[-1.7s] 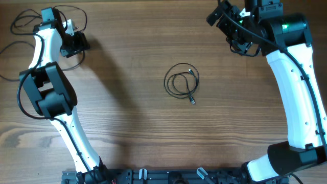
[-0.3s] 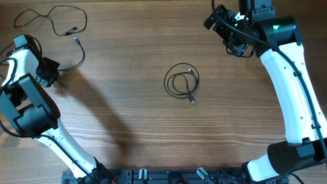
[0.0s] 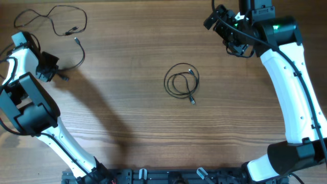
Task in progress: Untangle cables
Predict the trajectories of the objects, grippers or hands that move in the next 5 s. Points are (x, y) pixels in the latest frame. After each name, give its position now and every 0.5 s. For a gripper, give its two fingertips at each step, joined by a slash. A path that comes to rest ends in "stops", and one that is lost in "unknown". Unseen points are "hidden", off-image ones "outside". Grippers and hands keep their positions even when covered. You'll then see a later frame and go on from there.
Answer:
thin black cable: (182, 82) (182, 82) (182, 82) (182, 82) (183, 82) (187, 79) (189, 73) (190, 64) (191, 56) (207, 50) (216, 38)
robot's left gripper: (56, 72)/(56, 72) (47, 66)/(56, 47) (155, 76)/(170, 71) (163, 80)/(170, 79) (167, 82)/(170, 82) (184, 61)/(184, 61) (134, 42)/(154, 32) (118, 49)/(142, 34) (118, 49)/(142, 34) (158, 45)/(179, 53) (203, 44)/(210, 61)
robot's right gripper: (206, 22)/(226, 41) (206, 22)/(226, 41) (232, 31)/(254, 51) (232, 34)/(255, 53) (231, 34)/(254, 53) (222, 47)/(245, 63) (199, 74)/(211, 80) (199, 83)/(201, 85) (199, 28)/(199, 28) outside outside

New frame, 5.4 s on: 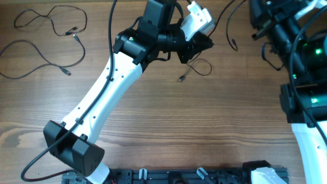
thin black cable: (215, 35) (225, 34) (227, 36) (224, 39) (224, 43) (199, 38) (130, 31) (89, 42) (51, 87) (35, 102) (32, 111)
robot's left gripper: (211, 43)/(212, 44) (203, 38)/(212, 54) (211, 40)/(220, 57) (221, 52)/(222, 55) (205, 48)/(205, 48) (192, 27)/(193, 27) outside outside (21, 58)/(21, 58) outside outside
robot's right gripper: outside outside outside outside (283, 18)/(282, 18) (274, 37)/(273, 60) (265, 45)/(268, 67) stops

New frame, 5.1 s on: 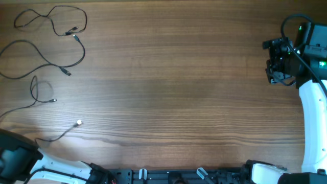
thin black cable: (31, 113) (33, 130) (33, 127) (35, 112) (37, 103) (38, 112) (43, 111) (51, 110) (52, 113) (46, 114) (39, 116)
robot's left gripper: outside (32, 89)/(43, 72) (53, 94)/(53, 94) (18, 44)/(18, 44) outside outside (12, 85)/(12, 85) (64, 93)/(65, 93) (56, 97)/(56, 97) (4, 75)/(4, 75) (15, 99)/(22, 78)
robot's right gripper: (264, 46)/(267, 68) (262, 47)/(266, 69) (255, 48)/(260, 69) (255, 47)/(260, 69) (255, 47)/(260, 69) (256, 46)/(260, 68) (251, 45)/(256, 66) stops

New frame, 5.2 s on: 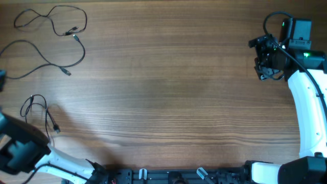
thin black cable: (37, 117) (33, 122) (33, 122) (34, 113) (35, 105) (37, 97) (37, 97) (37, 98) (37, 99) (37, 99) (38, 102)
robot's left gripper: (1, 108)/(5, 84) outside (5, 169)/(5, 159) (2, 167)/(2, 155) (2, 132)/(2, 132) outside (59, 66)/(79, 59) (65, 76)/(76, 74) (69, 85)/(69, 85) (65, 79)/(77, 75) (73, 82)/(74, 82)

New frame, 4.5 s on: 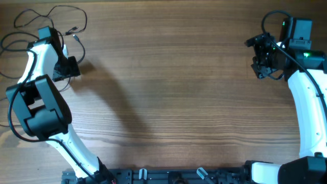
thin black cable: (37, 99) (38, 102) (39, 105) (41, 108) stops
robot's left gripper: (65, 79)/(77, 75) (73, 82)/(74, 82) (76, 85)/(76, 85) (73, 95)/(83, 91) (72, 57)/(93, 46) (83, 75)/(111, 77) (85, 84)/(113, 87) stops
robot's right gripper: (246, 43)/(253, 64) (246, 43)/(253, 64) (246, 43)/(253, 64) (247, 41)/(253, 62) (249, 37)/(262, 54) (264, 59)/(287, 76) (262, 70)/(282, 89) (257, 77)/(282, 93) (244, 95)/(270, 97) (237, 93)/(263, 93) (237, 93)/(263, 93)

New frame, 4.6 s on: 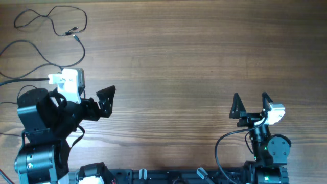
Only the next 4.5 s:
robot's left gripper: (85, 84)/(113, 87) (85, 84)/(113, 87) (85, 84)/(113, 87) (85, 84)/(113, 87) (99, 99)/(126, 108) (88, 103)/(114, 103) (90, 97)/(115, 97) (89, 98)/(114, 97) (91, 96)/(118, 99) (90, 96)/(118, 99)

